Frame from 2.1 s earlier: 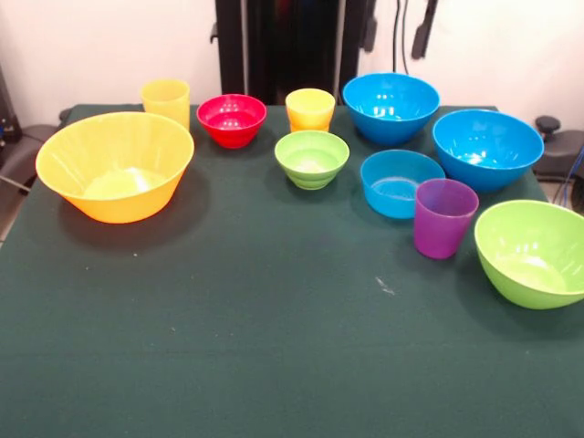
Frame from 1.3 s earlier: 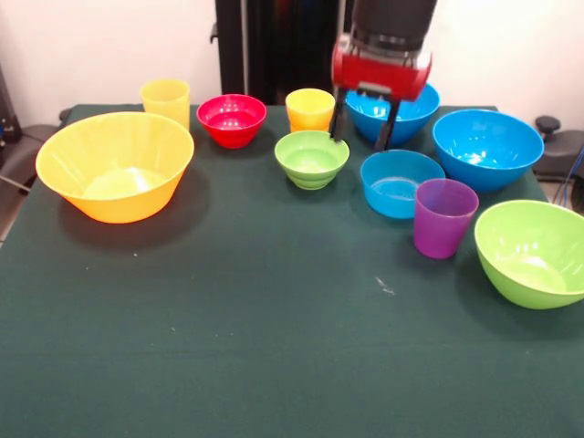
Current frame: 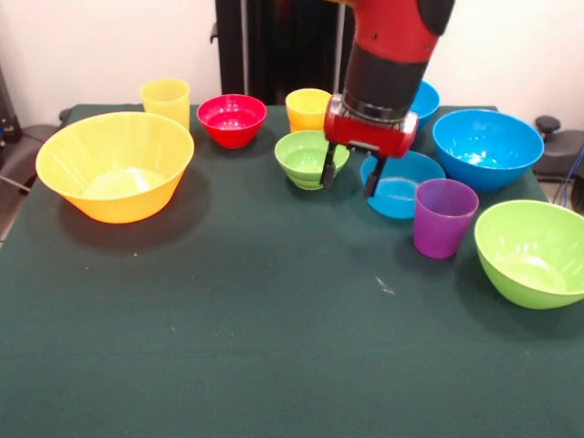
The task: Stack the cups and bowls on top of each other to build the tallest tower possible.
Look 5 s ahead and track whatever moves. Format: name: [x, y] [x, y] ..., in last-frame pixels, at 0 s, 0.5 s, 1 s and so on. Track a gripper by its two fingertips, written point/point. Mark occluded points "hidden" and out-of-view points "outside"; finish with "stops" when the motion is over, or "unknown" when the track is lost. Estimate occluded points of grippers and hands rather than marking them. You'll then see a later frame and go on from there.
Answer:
robot gripper: [326, 187]/[368, 197] [332, 166]/[376, 176] [329, 151]/[374, 162] [326, 144]/[370, 154] [326, 144]/[370, 154] [328, 143]/[372, 153] [337, 127]/[381, 137] [353, 93]/[398, 102] [360, 72]/[402, 80] [341, 69]/[382, 78] [330, 76]/[373, 83]

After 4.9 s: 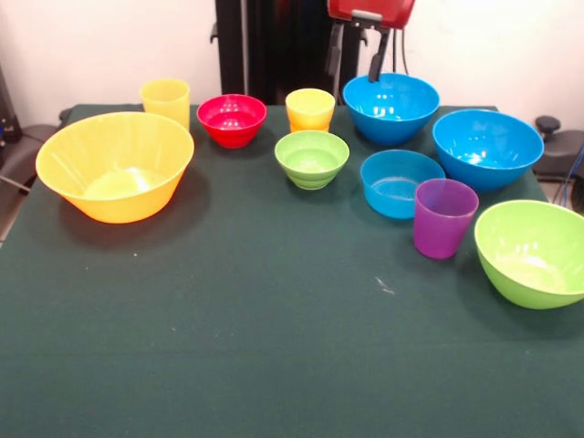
robot gripper: [330, 75]/[373, 82] [330, 79]/[372, 87] [332, 80]/[373, 88] [333, 79]/[374, 87] [332, 78]/[374, 86] [340, 68]/[381, 75] [349, 58]/[389, 65] [353, 52]/[394, 59] [345, 53]/[386, 61] [328, 54]/[371, 62] [321, 53]/[362, 61]

